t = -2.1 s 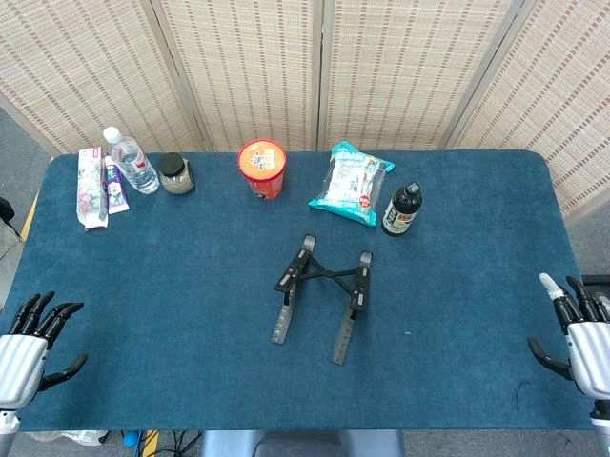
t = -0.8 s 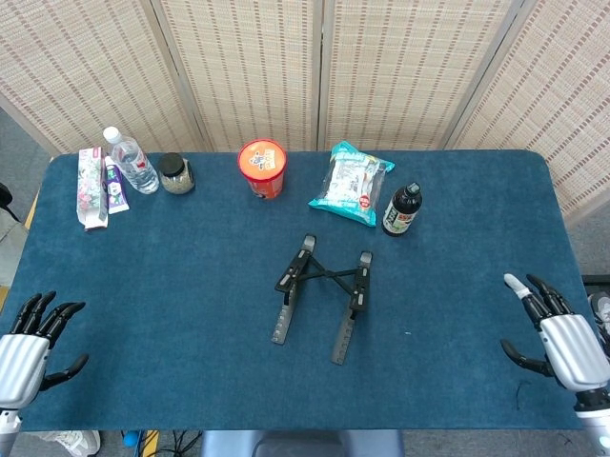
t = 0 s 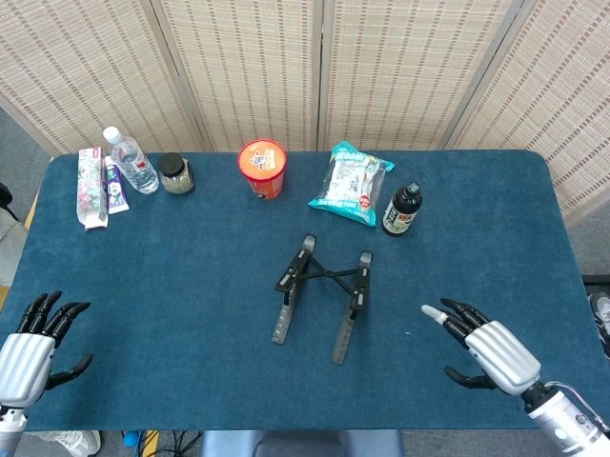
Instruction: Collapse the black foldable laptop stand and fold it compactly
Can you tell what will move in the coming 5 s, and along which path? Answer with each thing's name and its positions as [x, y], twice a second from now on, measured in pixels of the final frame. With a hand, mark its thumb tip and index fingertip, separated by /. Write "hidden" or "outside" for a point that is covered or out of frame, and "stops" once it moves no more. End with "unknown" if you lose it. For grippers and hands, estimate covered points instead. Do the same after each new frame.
black foldable laptop stand: [323, 290] [323, 290] [323, 290] [327, 283] [331, 274] stops
left robot hand: [91, 355]/[89, 304] [88, 356]/[85, 305] [86, 358]/[83, 307] [83, 359]/[80, 307] [82, 360]/[78, 308] stops
right robot hand: [446, 369]/[424, 308] [401, 385]/[367, 331] [361, 372]/[324, 322] [358, 328]/[331, 272] [366, 298]/[347, 240] [375, 306]/[352, 250] [379, 320]/[351, 269] [376, 320]/[347, 272] [371, 316]/[343, 268] [371, 310]/[344, 263] [362, 325]/[331, 274]

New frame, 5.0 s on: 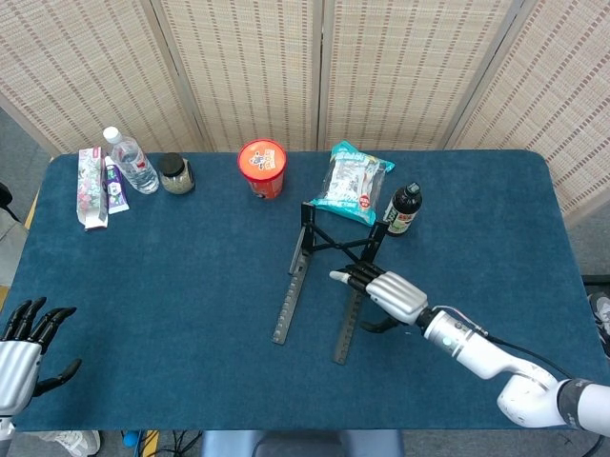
black foldable laptop stand: [332, 272] [332, 272] [332, 272] [332, 272] [332, 272] [332, 272] [332, 272] [332, 272] [331, 273] [331, 273] [325, 290]
left robot hand: [79, 361]/[75, 309] [78, 363]/[73, 310] [74, 366]/[69, 314] [71, 368]/[67, 315] [71, 367]/[66, 315] [68, 367]/[62, 316] [65, 368]/[58, 316] [67, 366]/[60, 315] [73, 364]/[68, 312] [74, 364]/[70, 312] [79, 358]/[75, 307]
right robot hand: [362, 325]/[331, 274] [323, 312]/[290, 261] [292, 304]/[262, 252] [289, 298]/[264, 248] [291, 292]/[271, 243] [292, 288]/[273, 239] [294, 291]/[272, 239] [327, 294]/[304, 229] [370, 290]/[355, 214] [371, 294]/[357, 219] [376, 334]/[348, 257]

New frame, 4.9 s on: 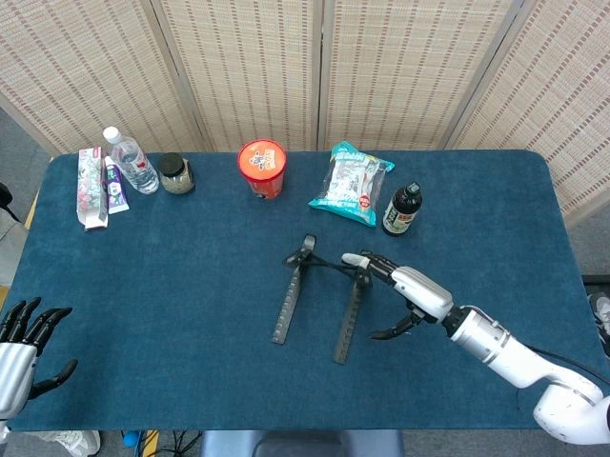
black foldable laptop stand: [325, 288] [323, 296] [322, 298] [322, 298] [322, 298] [318, 297] [300, 294] [293, 292] stops
left robot hand: [75, 361]/[71, 309] [92, 347]/[95, 295] [128, 320]/[140, 271] [132, 317]/[144, 268] [115, 328]/[124, 277] [106, 331]/[113, 281] [102, 329]/[109, 278] [118, 312]/[128, 263] [156, 292]/[172, 244] [198, 290]/[219, 239] [224, 295]/[244, 242]
right robot hand: [372, 335]/[343, 257] [392, 330]/[365, 255] [410, 316]/[375, 256] [396, 303]/[356, 252] [375, 292]/[337, 245] [357, 285]/[323, 241] [337, 276]/[303, 230] [338, 272]/[302, 226] [351, 284]/[312, 242] [337, 306]/[299, 272] [323, 325]/[281, 290]

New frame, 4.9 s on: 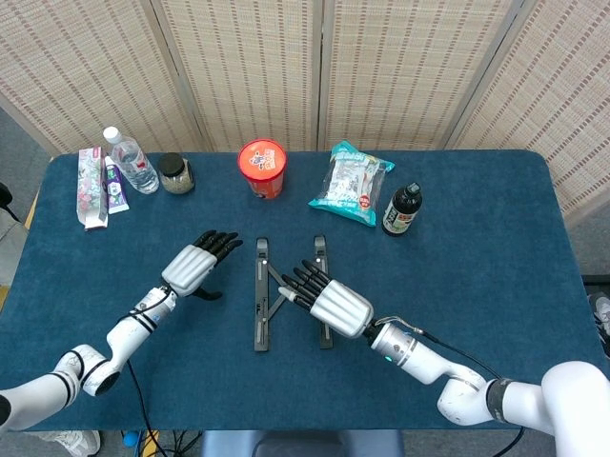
black foldable laptop stand: [293, 292] [293, 292] [293, 292] [293, 292] [293, 292] [292, 292] [292, 291] [291, 287] [287, 285] stops
left robot hand: [221, 294]/[242, 242] [234, 296]/[253, 244] [237, 297]/[255, 245] [239, 293]/[257, 241] [242, 291]/[259, 239] [249, 291]/[266, 238] [254, 291]/[271, 239] [258, 292]/[275, 240] [260, 295]/[279, 241] [256, 292]/[276, 237] [230, 282]/[246, 225]
right robot hand: [322, 324]/[280, 289] [328, 328]/[285, 292] [330, 328]/[286, 294] [329, 328]/[284, 294] [328, 328]/[282, 295] [327, 328]/[278, 296] [325, 327]/[275, 295] [319, 325]/[268, 293] [313, 322]/[262, 290] [309, 323]/[259, 292] [307, 322]/[259, 296]

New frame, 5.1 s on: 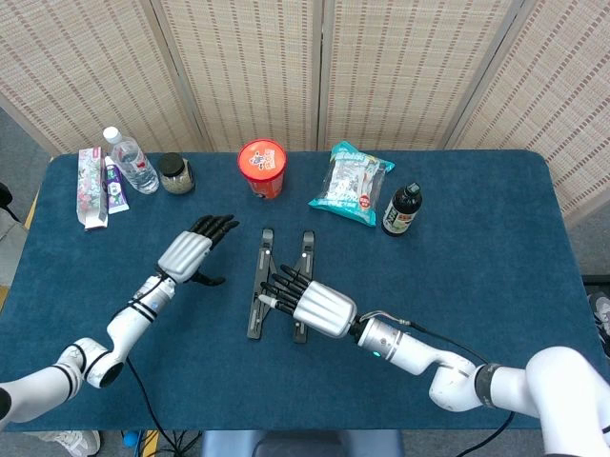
left robot hand: [224, 280]/[238, 223] [193, 274]/[198, 214] [186, 272]/[186, 212] [180, 270]/[179, 210] [178, 269]/[177, 209] [176, 270]/[175, 211] [178, 271]/[177, 212] [179, 272]/[178, 213] stops
right robot hand: [307, 322]/[259, 297] [300, 321]/[252, 302] [303, 325]/[251, 314] [303, 326]/[245, 321] [299, 326]/[238, 322] [293, 324]/[233, 319] [289, 322]/[230, 316] [284, 320]/[227, 314] [277, 319]/[234, 313] [274, 316]/[235, 309] [272, 308]/[228, 298]

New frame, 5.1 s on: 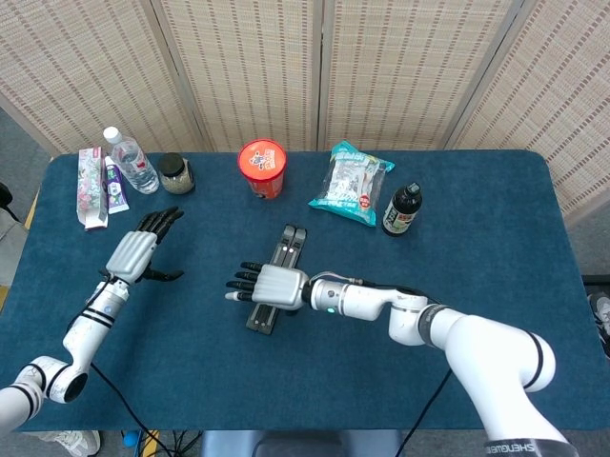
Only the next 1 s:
left robot hand: [183, 272]/[183, 212] [178, 275]/[179, 213] [151, 285]/[150, 224]
right robot hand: [272, 307]/[227, 296] [341, 288]/[293, 246] [436, 283]/[414, 220]

